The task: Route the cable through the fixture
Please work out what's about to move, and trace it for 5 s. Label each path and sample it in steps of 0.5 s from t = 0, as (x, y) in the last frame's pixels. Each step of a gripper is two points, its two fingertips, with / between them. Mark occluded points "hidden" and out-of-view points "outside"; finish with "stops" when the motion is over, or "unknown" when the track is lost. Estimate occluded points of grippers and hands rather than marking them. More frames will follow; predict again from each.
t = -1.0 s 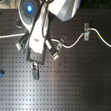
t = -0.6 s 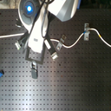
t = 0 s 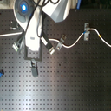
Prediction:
white cable with colored marks: (55, 40) (55, 40) (54, 38) (55, 38) (55, 40) (55, 40) (56, 40) (56, 40) (55, 38) (54, 35) (53, 33)
robot's right gripper: (39, 31)/(39, 30) (40, 32)/(40, 31) (34, 29)/(34, 28) (34, 33)/(34, 31) (35, 33)/(35, 32) (37, 32)/(37, 31) (39, 31)/(38, 30) (39, 34)/(38, 33) (35, 32)/(35, 31) (33, 34)/(32, 34) (31, 36)/(30, 35)

